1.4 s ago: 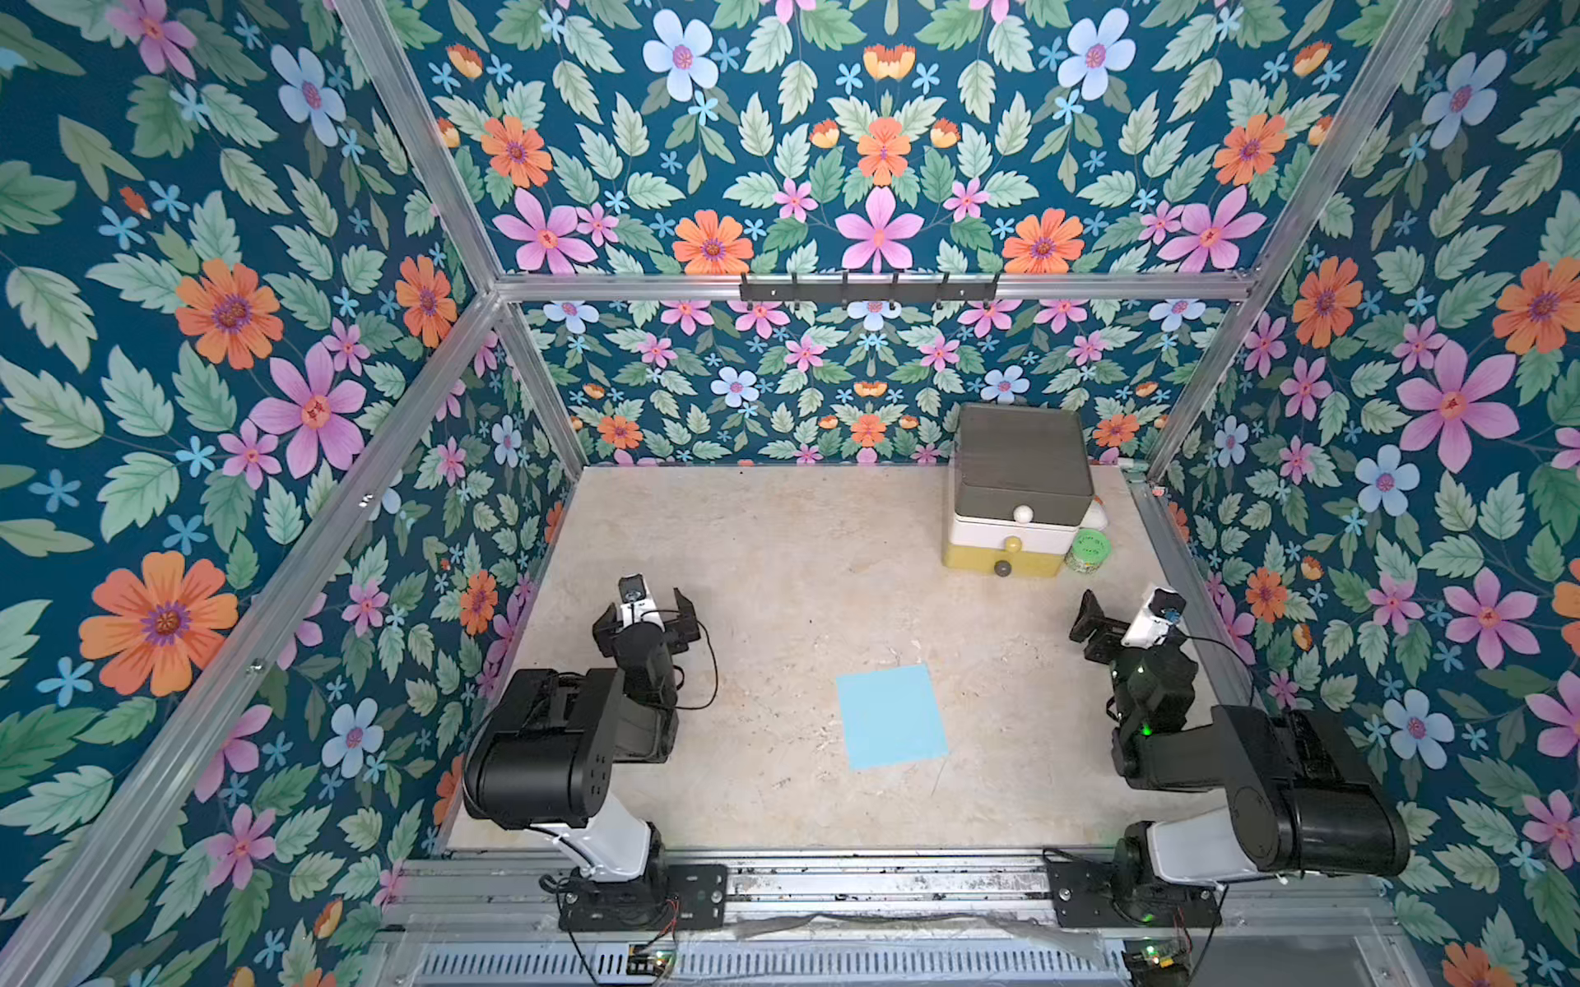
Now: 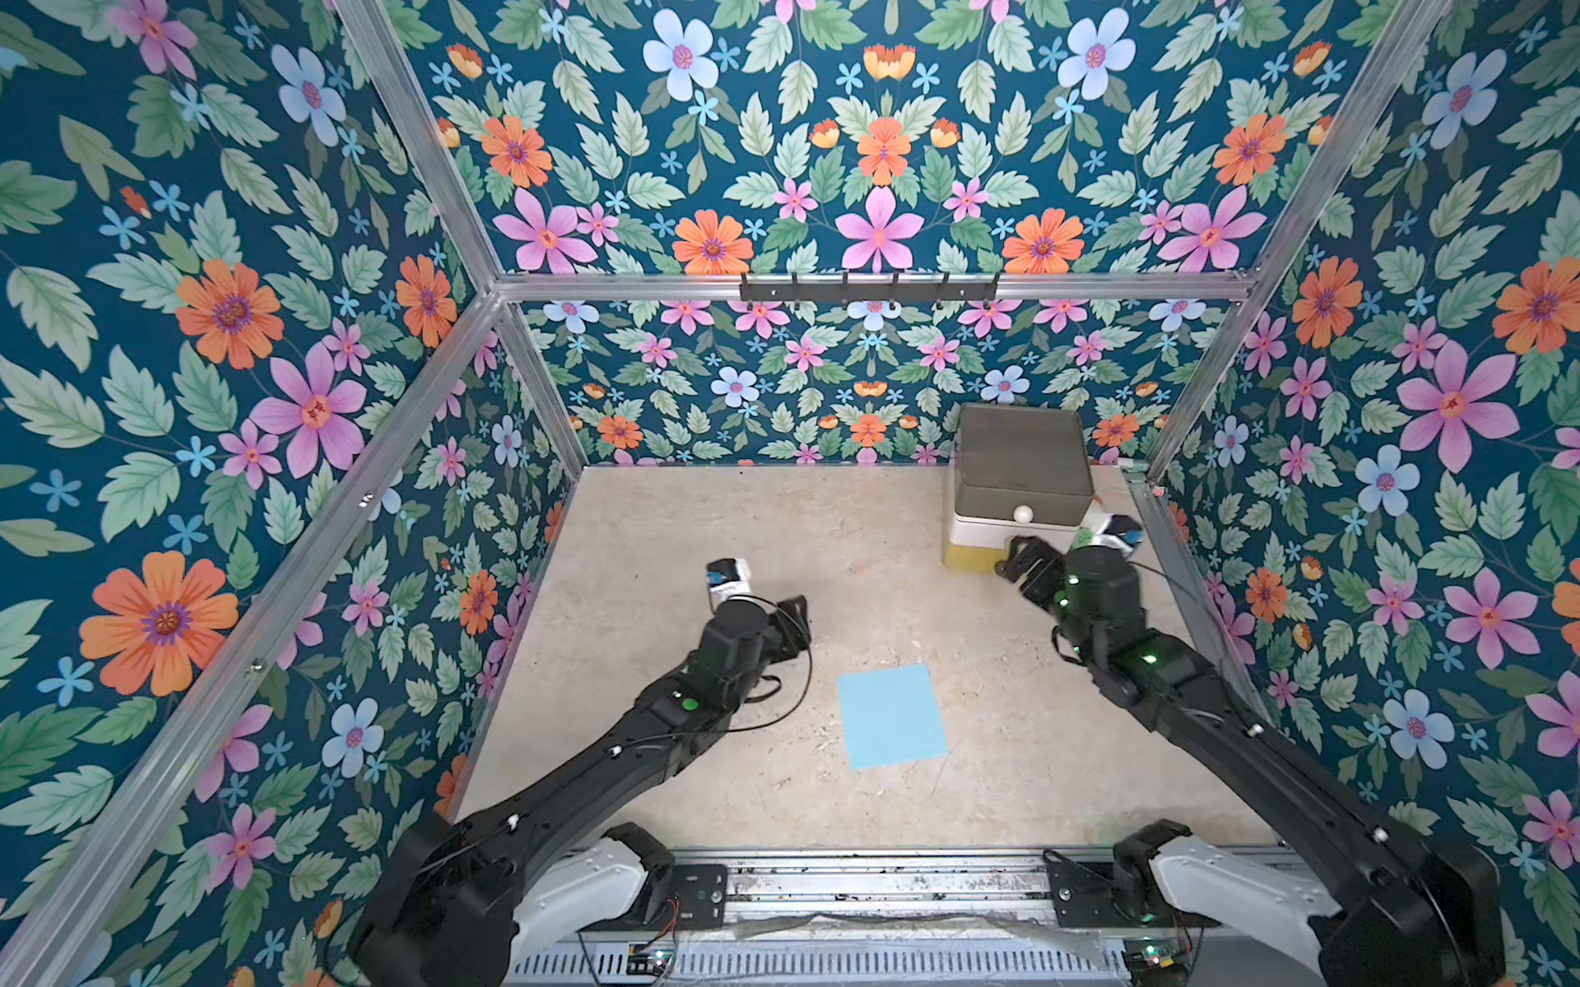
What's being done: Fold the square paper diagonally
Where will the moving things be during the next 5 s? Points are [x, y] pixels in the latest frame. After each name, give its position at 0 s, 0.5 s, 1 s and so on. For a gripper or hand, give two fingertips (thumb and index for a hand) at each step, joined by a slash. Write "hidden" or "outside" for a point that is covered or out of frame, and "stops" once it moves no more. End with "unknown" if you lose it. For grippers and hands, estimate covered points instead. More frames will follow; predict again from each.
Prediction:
left gripper: [795, 607]/[805, 597] [818, 644]/[824, 634] [841, 681]/[844, 671] [859, 711]/[859, 701] stops
right gripper: [997, 570]/[1017, 538] [965, 629]/[977, 604] [932, 688]/[938, 670] [906, 731]/[906, 719] [906, 708]/[906, 698] [915, 696]/[915, 688] [904, 700]/[905, 692] [881, 693]/[884, 688] [886, 661]/[889, 656] [896, 676]/[899, 671] [913, 693]/[915, 687]

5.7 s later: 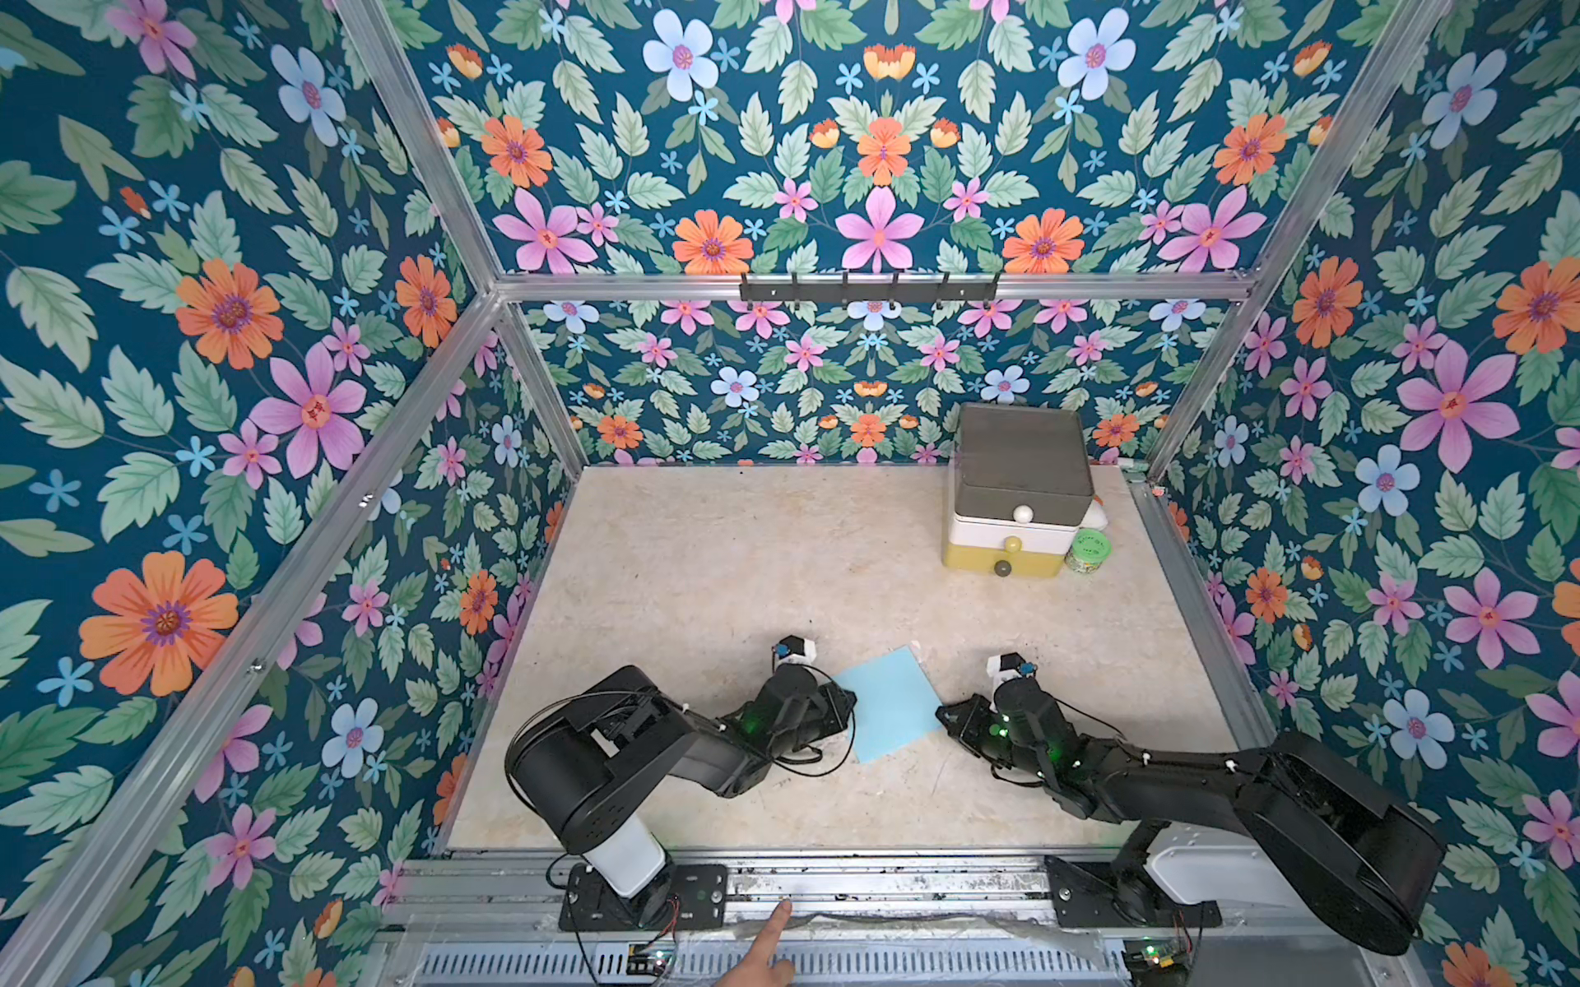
right gripper: [936, 716]/[938, 708] [938, 705]/[939, 695] [939, 695]/[940, 682] [941, 690]/[941, 677] [942, 693]/[942, 684] [943, 696]/[943, 691] [926, 701]/[928, 693] [936, 701]/[938, 696] [948, 691]/[948, 676] [951, 691]/[951, 676] [934, 685]/[934, 670]
human hand: [790, 965]/[787, 901] [779, 972]/[783, 928] [767, 980]/[778, 956] [760, 985]/[775, 972] outside outside outside outside outside outside outside

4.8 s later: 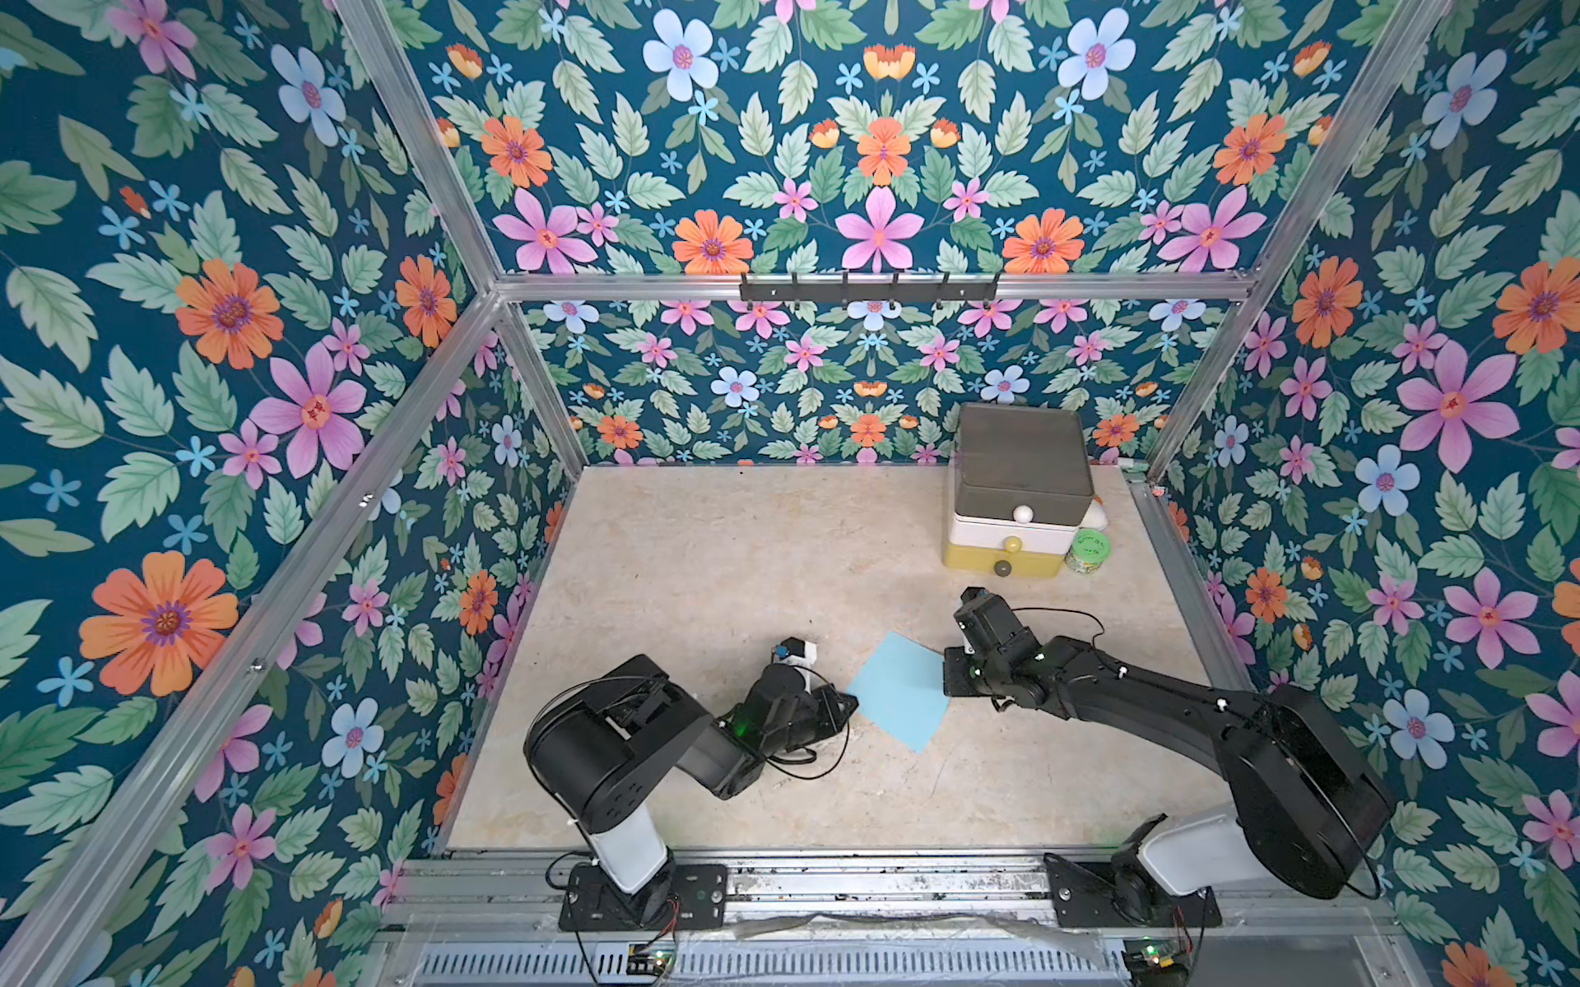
right gripper: [945, 683]/[945, 669] [910, 687]/[910, 672] [899, 688]/[897, 674] [907, 693]/[905, 678] [918, 696]/[916, 681] [920, 696]/[918, 681] [893, 694]/[891, 680] [861, 698]/[859, 684] [849, 706]/[847, 694] [849, 712]/[847, 700] [862, 713]/[860, 701]

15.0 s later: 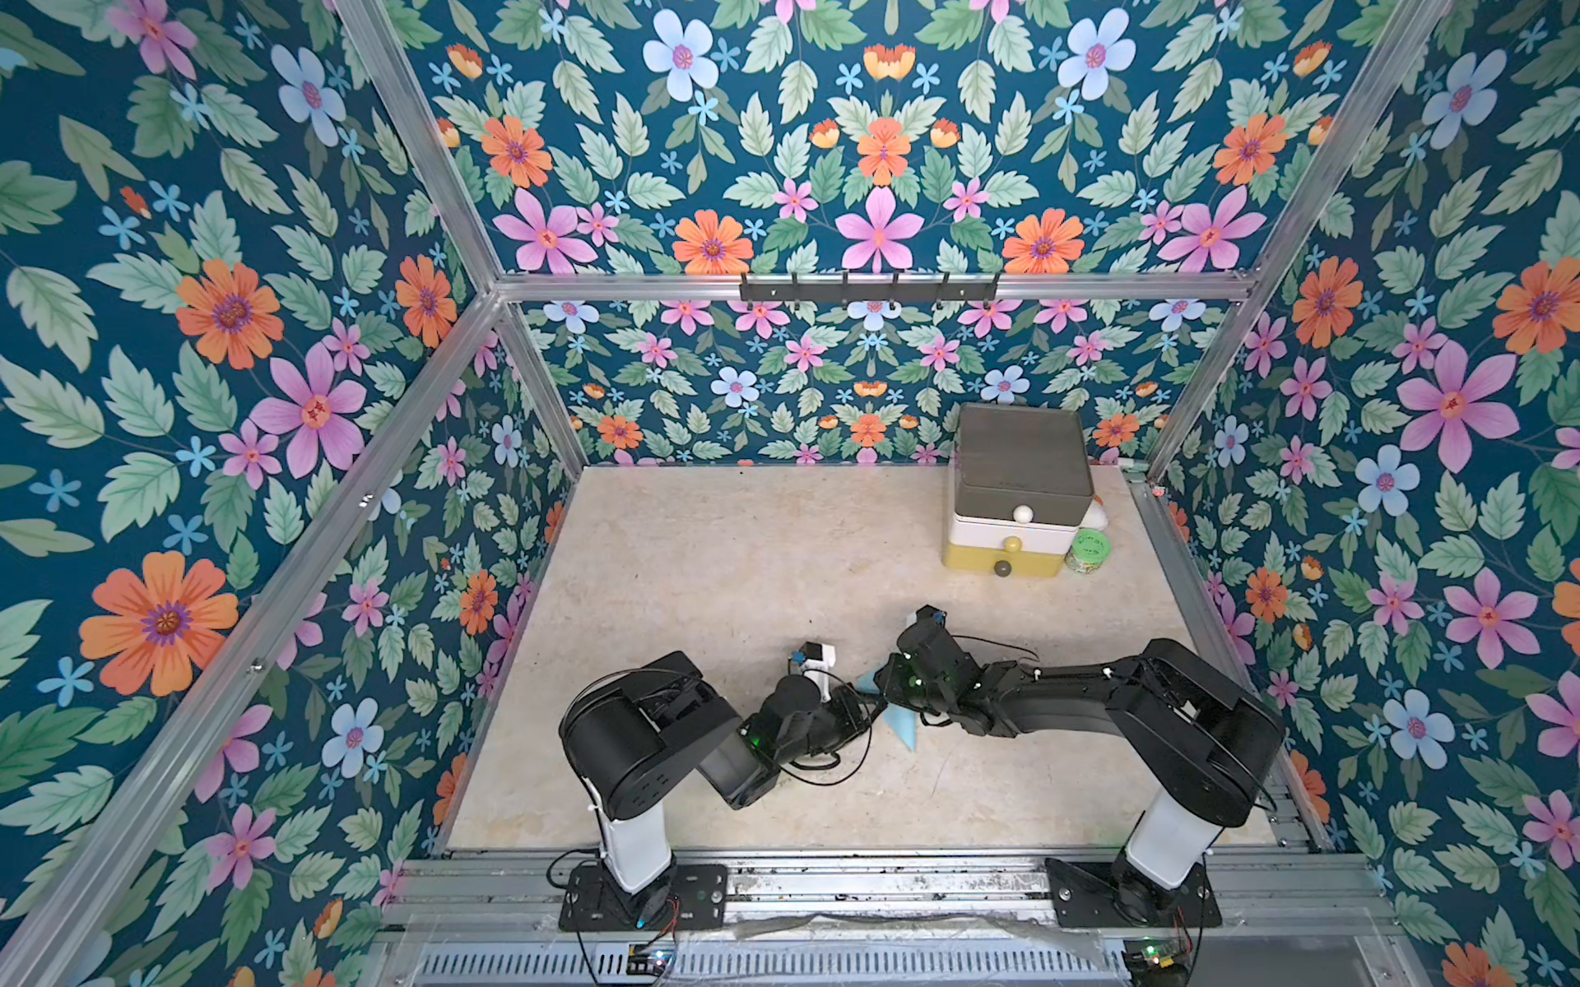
right gripper: [876, 683]/[874, 674] [879, 688]/[879, 679] [881, 690]/[881, 679] [891, 695]/[891, 683] [886, 706]/[886, 693] [888, 718]/[888, 706] [894, 730]/[894, 718] stops

